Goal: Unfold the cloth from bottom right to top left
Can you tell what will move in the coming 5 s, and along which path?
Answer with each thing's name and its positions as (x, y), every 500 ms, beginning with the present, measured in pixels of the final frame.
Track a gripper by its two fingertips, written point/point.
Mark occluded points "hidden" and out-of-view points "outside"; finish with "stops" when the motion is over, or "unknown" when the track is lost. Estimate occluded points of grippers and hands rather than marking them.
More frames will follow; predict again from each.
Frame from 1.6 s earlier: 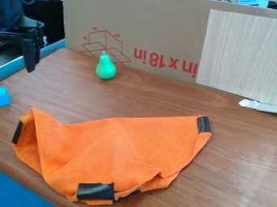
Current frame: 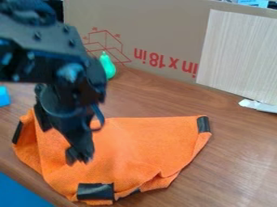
orange cloth: (106, 152) (106, 152) (106, 152) (106, 152) (106, 151) (106, 150) (106, 149) (103, 142) (101, 137) (99, 133) (95, 127)
red arch block: hidden hidden hidden hidden hidden hidden (97, 159) (97, 159) (97, 158) (97, 156) (96, 149)
black robot gripper: (70, 165)/(85, 162) (77, 187)/(93, 188) (84, 197)/(100, 203) (90, 193)/(104, 202) (91, 189)/(102, 196) (87, 176)/(94, 180) (72, 140)/(79, 140) (75, 100)/(82, 103) (76, 90)/(82, 93) (78, 79)/(83, 82) (74, 77)/(80, 80)

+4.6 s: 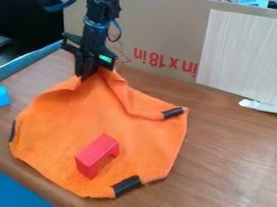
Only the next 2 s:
orange cloth: (99, 132) (95, 126) (91, 121) (87, 116) (85, 113)
red arch block: (97, 156) (96, 148) (95, 140) (93, 132) (92, 129)
black robot gripper: (78, 77)/(84, 80) (73, 77)/(79, 80) (69, 77)/(75, 79) (65, 77)/(71, 78) (60, 70)/(69, 72)

